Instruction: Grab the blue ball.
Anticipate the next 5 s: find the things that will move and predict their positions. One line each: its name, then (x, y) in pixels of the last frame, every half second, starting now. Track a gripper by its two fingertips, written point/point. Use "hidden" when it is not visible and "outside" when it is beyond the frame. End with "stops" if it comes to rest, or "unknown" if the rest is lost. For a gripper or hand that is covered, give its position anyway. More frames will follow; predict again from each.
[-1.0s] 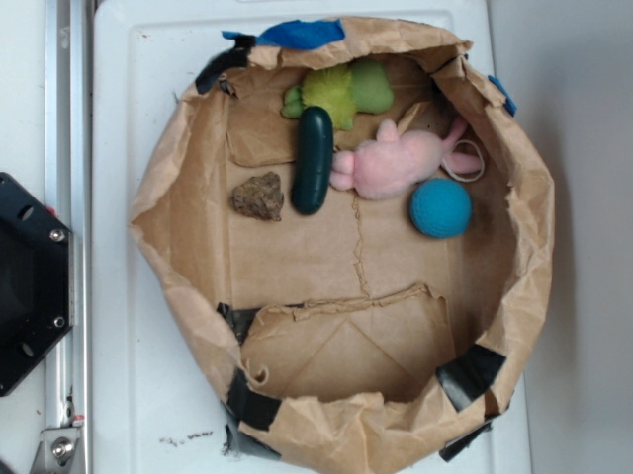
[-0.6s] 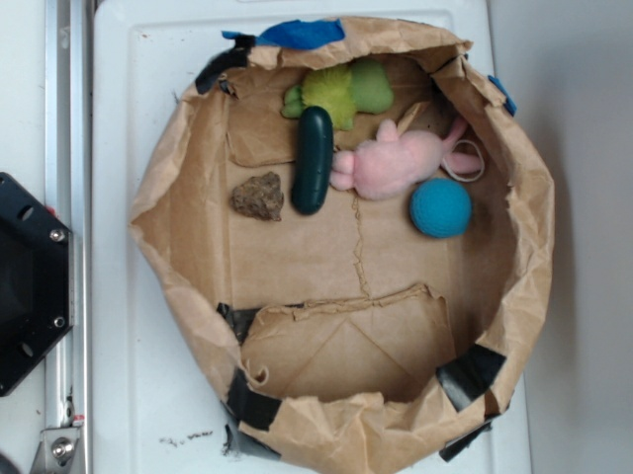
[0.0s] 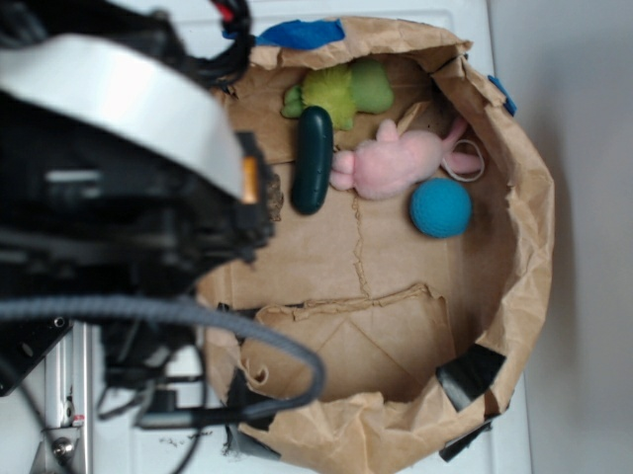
robot's right gripper: (192, 171)/(196, 314) (305, 178)/(302, 309) (391, 178)/(384, 295) (391, 194)/(380, 295) (400, 213)/(389, 306) (421, 222)/(410, 314) (414, 176)/(404, 266) (454, 141)/(447, 231) (467, 145)/(460, 233) (459, 154)/(451, 241) (453, 165)/(443, 250)

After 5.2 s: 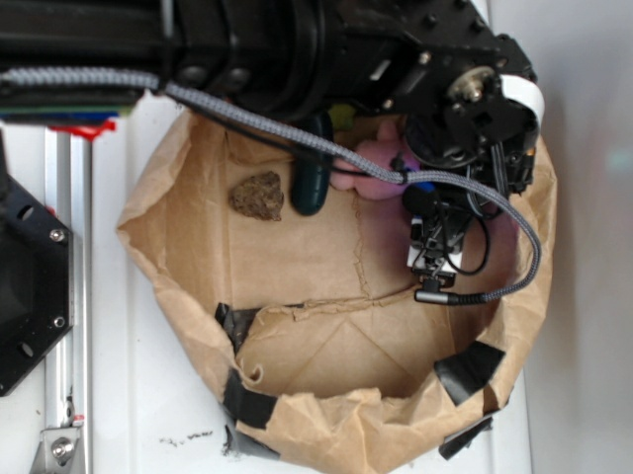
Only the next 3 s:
blue ball: hidden hidden (444, 213) (445, 214) (443, 213) (395, 233) (347, 254)
robot's right gripper: (454, 164)/(444, 250) (458, 182)/(447, 266) (455, 188)/(447, 245) (453, 199)/(448, 234) (451, 203)/(447, 231) (439, 206)/(440, 234) (375, 231)/(379, 265)

